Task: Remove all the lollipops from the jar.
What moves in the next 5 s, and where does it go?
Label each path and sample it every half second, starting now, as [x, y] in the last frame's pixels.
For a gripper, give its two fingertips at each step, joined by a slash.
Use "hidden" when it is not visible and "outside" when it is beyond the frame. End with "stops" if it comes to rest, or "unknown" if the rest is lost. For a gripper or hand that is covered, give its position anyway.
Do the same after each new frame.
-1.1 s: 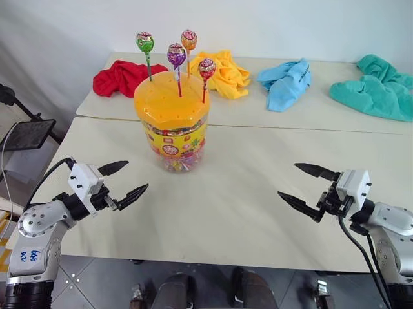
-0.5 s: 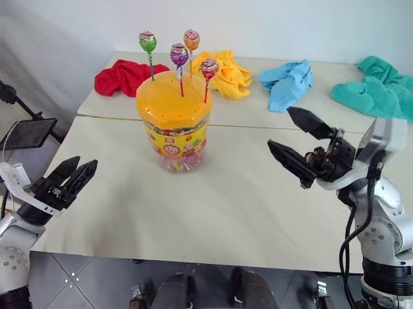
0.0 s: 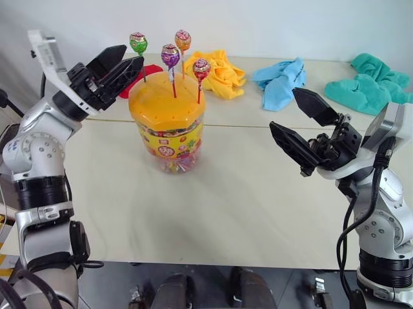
green lollipop: [139, 48] [139, 47] [60, 15] [73, 121] [82, 177] [85, 212] [83, 212] stops
red lollipop: [201, 73] [203, 72] [189, 73] [188, 72] [188, 72] [185, 72] [182, 72] [179, 73] [222, 44] [266, 111] [279, 169]
purple lollipop: [171, 61] [177, 60] [158, 61] [157, 61] [156, 60] [153, 61] [152, 61] [150, 61] [152, 62] [148, 64] [145, 64]
orange lollipop: [183, 44] [183, 42] [168, 45] [168, 44] [168, 44] [164, 44] [161, 44] [157, 44] [159, 44] [155, 45] [152, 45]
left gripper: [127, 46]/[144, 58] [151, 62]/[156, 67] [82, 32]/[86, 35] [66, 94]/[73, 104] [50, 97]/[62, 115] [58, 101]/[71, 122] [63, 104]/[75, 123] [67, 106]/[79, 124] [76, 107]/[85, 127] [97, 129]/[106, 155] [80, 123]/[91, 147]
right gripper: [292, 89]/[270, 122] [293, 93]/[269, 125] [256, 117]/[243, 160] [234, 114]/[224, 154] [223, 85]/[207, 116] [204, 73]/[186, 96] [193, 79]/[178, 97] [181, 84]/[171, 99] [212, 58]/[208, 63] [264, 118]/[260, 124] [257, 121]/[254, 138]

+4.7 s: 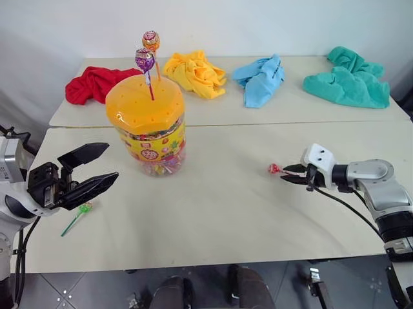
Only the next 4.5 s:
purple lollipop: [145, 64] [145, 64] [148, 60] [162, 35] [274, 127] [322, 167] [327, 170] [325, 169] hidden [323, 168]
orange lollipop: [152, 45] [153, 46] [155, 42] [156, 44] [150, 42] [153, 41] [162, 41] [160, 41] hidden [308, 144]
left gripper: [109, 144]/[119, 173] [61, 109]/[73, 129] [63, 107]/[73, 125] [65, 102]/[73, 120] [99, 124]/[107, 152] [92, 130]/[101, 157] [58, 125]/[68, 143] [54, 124]/[65, 140] [61, 116]/[73, 134] [107, 141]/[115, 171]
right gripper: [283, 169]/[280, 177] [240, 89]/[236, 113] [189, 80]/[186, 93] [155, 53]/[152, 58] [275, 134]/[272, 139] [293, 138]/[288, 150] [242, 89]/[235, 115] [185, 59]/[174, 75] [188, 20]/[181, 24] [270, 89]/[267, 91]

